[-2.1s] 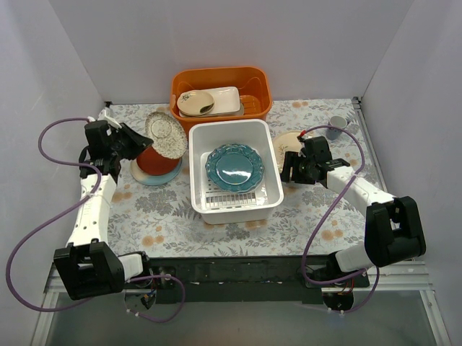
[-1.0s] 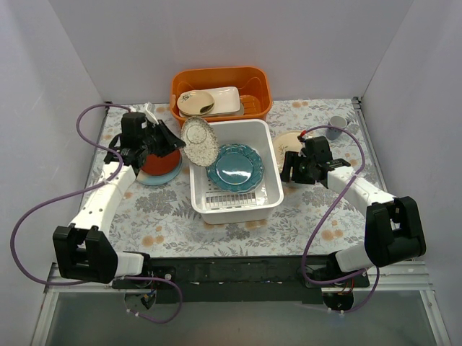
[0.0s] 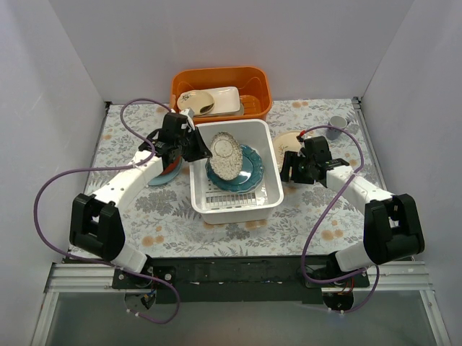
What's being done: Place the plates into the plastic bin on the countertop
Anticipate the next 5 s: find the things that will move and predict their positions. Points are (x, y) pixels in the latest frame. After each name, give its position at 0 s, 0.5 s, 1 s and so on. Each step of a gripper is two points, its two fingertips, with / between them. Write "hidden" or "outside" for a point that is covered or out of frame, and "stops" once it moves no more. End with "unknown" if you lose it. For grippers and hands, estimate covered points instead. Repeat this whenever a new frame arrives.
speckled plate: (225, 156) (233, 166) (235, 169) stops
robot's left gripper: (210, 155)/(212, 154) (219, 165)/(221, 165) (221, 167)/(223, 167) (221, 167)/(223, 167) (216, 167)/(228, 166) (210, 146)/(234, 143) (213, 147)/(237, 145) (214, 152)/(238, 150) (214, 155)/(238, 153) (214, 157)/(237, 155) (212, 163)/(235, 161)
robot's right gripper: (279, 178)/(294, 180) (279, 179)/(294, 180) (279, 180)/(294, 181) (279, 180)/(293, 182) (277, 180)/(291, 181) (286, 174)/(301, 176) (298, 172)/(312, 176) (311, 176)/(321, 184) (309, 175)/(314, 183) (307, 174)/(310, 180) (307, 173)/(308, 179)

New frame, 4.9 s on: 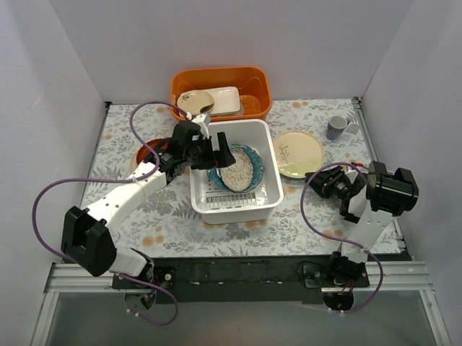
cream and green plate: (298, 154) (298, 156) (299, 156) (299, 158) (296, 161) (296, 161) (302, 157) (309, 150) (313, 145) (313, 138) (305, 134)
robot's left gripper: (213, 163)/(236, 160) (211, 166)/(234, 164) (210, 168)/(233, 165) (210, 169)/(233, 167) (210, 169)/(233, 167) (209, 168)/(232, 166) (207, 167)/(230, 166) stops
robot's right gripper: (307, 173)/(308, 179) (310, 174)/(314, 179) (310, 174)/(315, 179) (308, 175)/(309, 177) (306, 179)/(306, 179) (307, 179)/(307, 180) (313, 175)/(313, 176) (322, 168)/(322, 169) (325, 163)/(326, 164) (326, 158)/(327, 158) (325, 153)/(326, 154)

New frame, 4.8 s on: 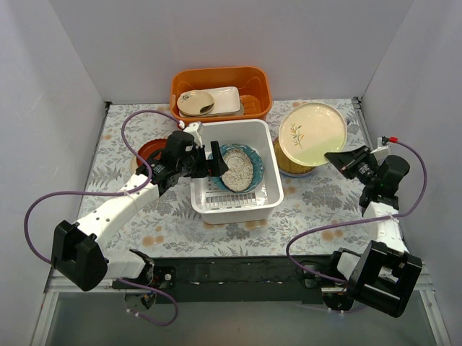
cream and green plate: (313, 134) (288, 133) (265, 141) (247, 146) (239, 151) (235, 157) (235, 161) (237, 161) (238, 160) (235, 165) (233, 167)
robot's left gripper: (204, 169)/(228, 168) (203, 168)/(227, 167) (198, 166)/(223, 165) (193, 162)/(218, 161) (190, 160)/(216, 158) stops
robot's right gripper: (327, 153)/(328, 154) (307, 149)/(308, 150) (284, 151)/(285, 152) (269, 154)/(270, 154) (257, 160)/(258, 160) (257, 159)/(258, 159) (256, 160)/(258, 160) (255, 158)/(260, 158) (255, 155)/(264, 154) (259, 154)/(269, 153) (264, 153)/(276, 152)

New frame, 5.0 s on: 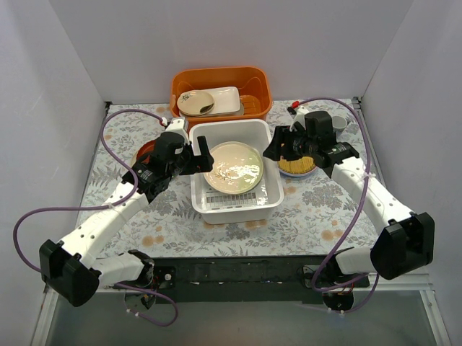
red plate: (159, 157) (159, 157) (159, 157) (159, 157) (159, 157) (159, 157) (159, 155) (160, 153) (162, 152) (159, 147) (155, 139)
robot's left gripper: (187, 161)/(213, 159) (182, 160)/(208, 156) (169, 156)/(188, 145) (146, 177)/(153, 156) (145, 175)/(151, 155) (147, 180)/(152, 163) (152, 176)/(156, 162) (155, 173)/(156, 167) (156, 172)/(156, 171) (153, 169)/(153, 168) (148, 165)/(149, 164)
robot's right gripper: (264, 153)/(276, 152) (264, 156)/(277, 155) (269, 156)/(284, 155) (274, 158)/(288, 158) (283, 158)/(297, 159) (287, 158)/(300, 159) (289, 160)/(302, 162) (290, 161)/(302, 163) (290, 162)/(302, 164) stops

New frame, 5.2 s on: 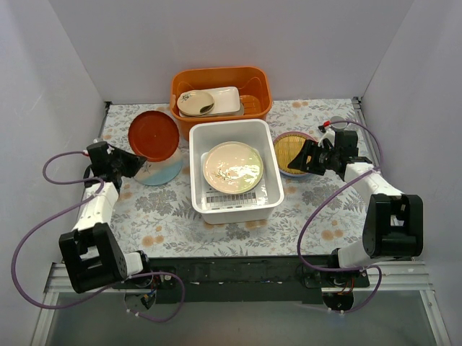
red plate: (154, 136) (155, 130) (166, 126) (191, 131) (212, 140) (230, 149) (234, 161) (236, 165) stops
robot's left gripper: (145, 158)/(146, 157) (145, 153)/(146, 152) (151, 144)/(151, 143) (172, 144)/(173, 144) (191, 149)/(192, 148) (207, 154)/(208, 154) (210, 164)/(211, 164) (213, 166)/(215, 166) (203, 159)/(228, 158) (204, 149)/(228, 148) (196, 149)/(221, 148)
robot's right gripper: (289, 165)/(300, 168) (289, 166)/(301, 170) (289, 166)/(301, 169) (290, 166)/(301, 170) (290, 166)/(301, 169) (290, 166)/(301, 169) (290, 167)/(301, 170) (289, 167)/(301, 171) (289, 167)/(301, 171) (290, 167)/(302, 170) (298, 163)/(311, 167)

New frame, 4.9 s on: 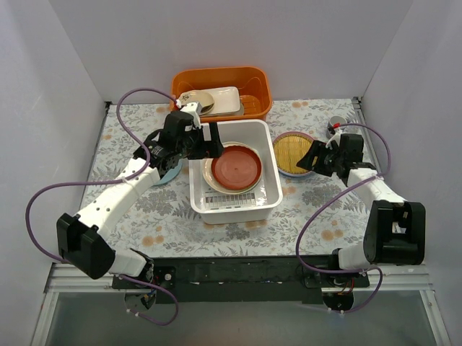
yellow woven plate: (295, 154) (295, 154) (295, 154) (295, 154) (294, 154) (293, 157) (291, 165) (292, 164) (295, 164) (297, 163) (300, 161)
pink plate: (296, 153) (296, 153) (296, 153) (295, 153) (294, 154) (293, 157) (291, 164) stops
robot's left gripper: (197, 149)/(223, 148) (170, 159)/(194, 153) (171, 168)/(193, 162) stops
robot's right gripper: (297, 164)/(310, 168) (303, 157)/(315, 162) (307, 152)/(318, 158) (306, 151)/(317, 157) (306, 152)/(317, 158) (301, 152)/(311, 157) (305, 159)/(306, 160) (310, 160)/(310, 160) (314, 158)/(314, 158) (319, 153)/(319, 153) (322, 152)/(322, 152)

